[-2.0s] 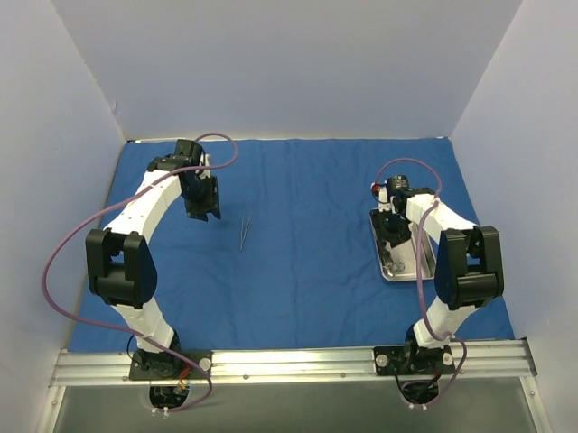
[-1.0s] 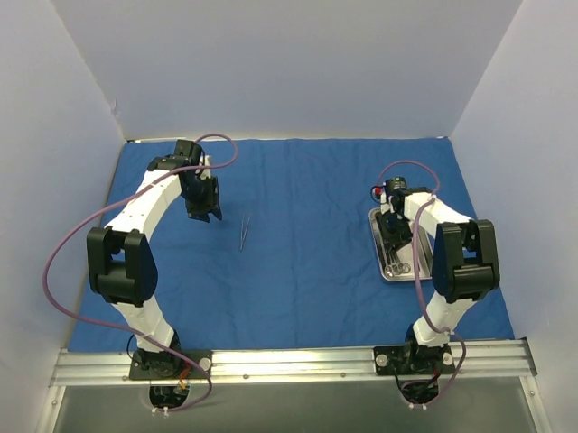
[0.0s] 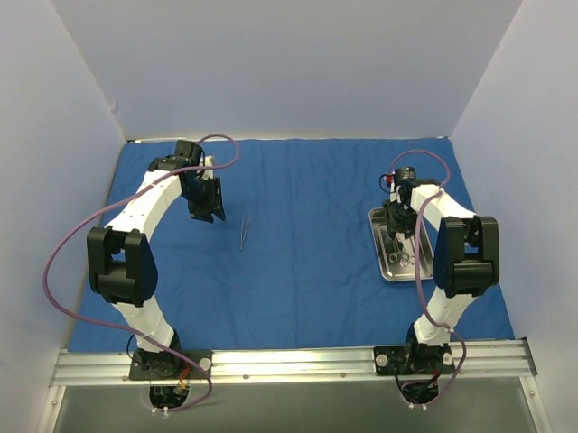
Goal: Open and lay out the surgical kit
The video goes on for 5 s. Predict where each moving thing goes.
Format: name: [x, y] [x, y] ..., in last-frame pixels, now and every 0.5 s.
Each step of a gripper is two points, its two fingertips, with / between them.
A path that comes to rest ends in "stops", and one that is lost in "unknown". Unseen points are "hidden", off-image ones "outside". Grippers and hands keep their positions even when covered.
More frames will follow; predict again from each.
short steel tweezers: [383, 248] [383, 248] [382, 247] [380, 246] [381, 246] [383, 246] [383, 244] [343, 192] [299, 189] [291, 190] [288, 191]
robot's left gripper: [213, 221]/[225, 218] [214, 222]/[227, 220] [216, 226]/[228, 223] [216, 228]/[229, 225] [217, 227]/[229, 224] [219, 226]/[231, 223] [232, 221]/[243, 217] [265, 203]/[276, 203] [272, 191]/[284, 192] [280, 191]/[293, 193] [290, 192]/[291, 192]
robot's right gripper: [393, 240]/[402, 239] [385, 240]/[392, 240] [374, 239]/[381, 239] [374, 239]/[377, 239] [383, 238]/[387, 238] [383, 241]/[387, 241] [382, 237]/[383, 237] [335, 178]/[336, 178] [297, 176]/[299, 176] [289, 178]/[290, 179] [287, 178]/[289, 179]

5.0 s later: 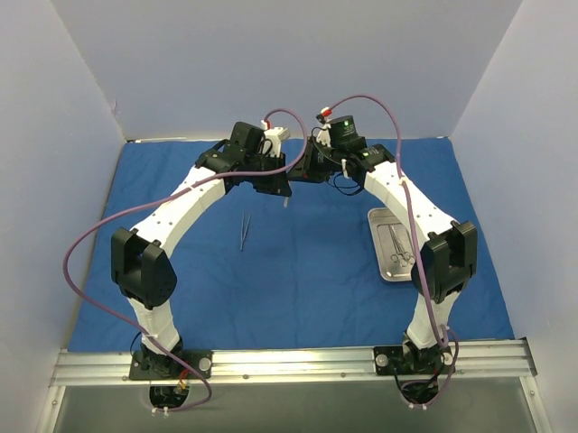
short steel tweezers: [288, 191] [252, 213] hidden [233, 233] stops
robot's left gripper: [289, 192]/[291, 192] [260, 208]/[260, 208] [233, 229]/[233, 229] [233, 239]/[233, 239] [230, 240]/[239, 239] [213, 214]/[226, 212] [211, 213]/[223, 211] [209, 215]/[222, 212] [215, 215]/[227, 212] [229, 213]/[240, 210] [230, 213]/[240, 210]
robot's right gripper: [287, 178]/[288, 179] [343, 168]/[358, 173] [376, 195]/[392, 200] [379, 195]/[394, 200] [379, 197]/[396, 201] [386, 227]/[403, 229] [386, 239]/[396, 240] [393, 239]/[394, 239] [399, 225]/[399, 225] [393, 228]/[400, 229] [388, 241]/[395, 242]

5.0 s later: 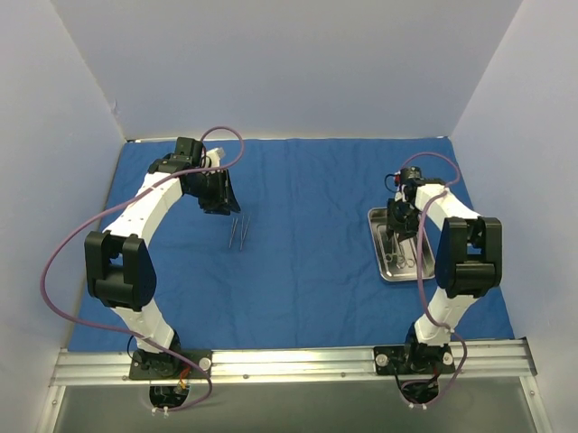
steel surgical scissors: [401, 249] [401, 249] [402, 250] [403, 250] [404, 251] [404, 251] [404, 251] [403, 250] [404, 234] [375, 217] [321, 207]
ring-handled steel forceps: [394, 246] [392, 247] [392, 248] [387, 240] stops
robot's left gripper: [230, 213]/[240, 210] [230, 213]/[240, 210] [231, 214]/[242, 211] [240, 214]/[249, 210] [270, 213]/[279, 211] [266, 215]/[275, 213] [263, 214]/[272, 212] [260, 214]/[269, 212] [261, 215]/[269, 212] [272, 212]/[280, 209] [286, 203]/[294, 200]
robot's right gripper: [389, 241]/[395, 242] [385, 248]/[390, 249] [387, 248]/[389, 248] [393, 224]/[395, 224] [360, 196]/[362, 196] [385, 224]/[396, 225] [390, 234]/[401, 234] [398, 231]/[399, 231] [401, 225]/[402, 225] [376, 187]/[376, 187] [313, 178]/[314, 178]

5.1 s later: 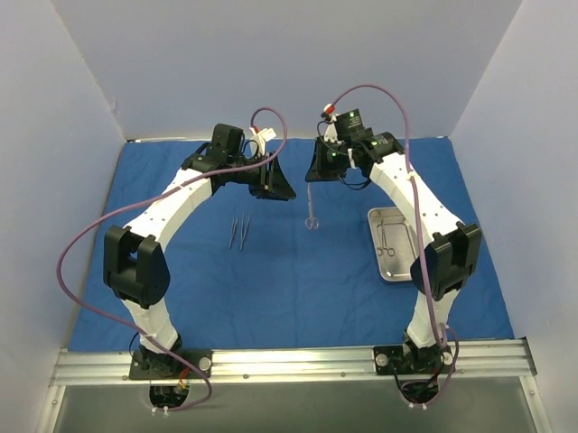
steel surgical scissors: [311, 207] [300, 208] [292, 207] [281, 211] [259, 218] [237, 226] [219, 232] stops
robot's left gripper: [289, 198]/[296, 195] [289, 200]/[299, 197] [291, 202]/[299, 200] [279, 207]/[279, 207] [221, 224]/[221, 224] [220, 225]/[220, 225] [223, 229]/[223, 229] [222, 232]/[224, 231] [218, 232]/[224, 230] [203, 224]/[211, 222] [211, 215]/[218, 213]
robot's right gripper: [306, 180]/[307, 180] [299, 182]/[299, 182] [292, 181]/[292, 181] [294, 175]/[306, 178] [336, 196]/[348, 199] [342, 195]/[353, 198] [340, 196]/[351, 198] [340, 196]/[351, 199] [339, 198]/[350, 200] [359, 207]/[372, 209] [377, 226]/[391, 227]

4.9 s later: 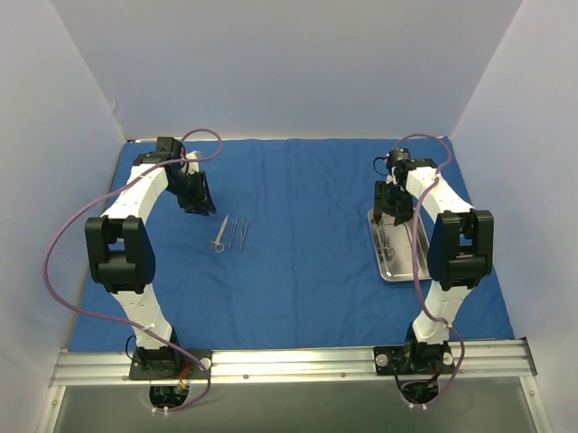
ring-handled steel forceps: [384, 240] [384, 240] [386, 238] [392, 227] [355, 200] [323, 198] [308, 198] [303, 197] [299, 224] [299, 230] [299, 230]
robot's left gripper: [209, 214]/[216, 211] [212, 215]/[220, 212] [213, 213]/[221, 210] [226, 210]/[233, 208] [269, 203]/[275, 202] [288, 205]/[293, 203] [293, 204]/[299, 202] [293, 206]/[299, 205] [288, 209]/[295, 208] [287, 213]/[296, 214] [298, 210]/[307, 214]
robot's right gripper: [377, 224]/[391, 225] [378, 232]/[387, 233] [383, 232]/[384, 232] [397, 223]/[398, 223] [352, 183]/[353, 183] [320, 184]/[321, 184] [305, 182]/[306, 182] [301, 182]/[302, 182] [301, 183]/[301, 183] [342, 189]/[346, 190] [367, 197]/[372, 199]

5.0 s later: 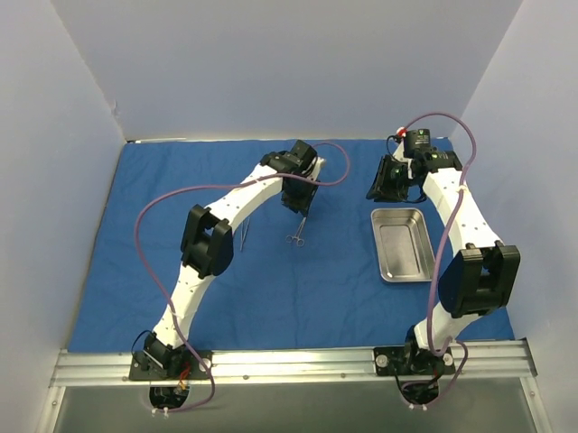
ring-handled steel forceps: [299, 230] [299, 230] [299, 230] [299, 230] [298, 230] [295, 229] [278, 227] [230, 223] [203, 223] [198, 228] [199, 232]
robot's left gripper: [298, 210]/[307, 214] [295, 217]/[305, 220] [297, 216]/[306, 218] [297, 218]/[306, 221] [298, 219]/[304, 220] [298, 219]/[301, 220] [291, 215]/[293, 215] [244, 198]/[246, 198] [203, 222]/[205, 222] stops
robot's right gripper: [367, 197]/[372, 199] [369, 201]/[373, 203] [369, 203]/[373, 204] [368, 206]/[371, 207] [368, 205]/[370, 206] [368, 205]/[370, 206] [368, 205]/[369, 206] [365, 205]/[366, 206] [360, 204]/[362, 205] stops

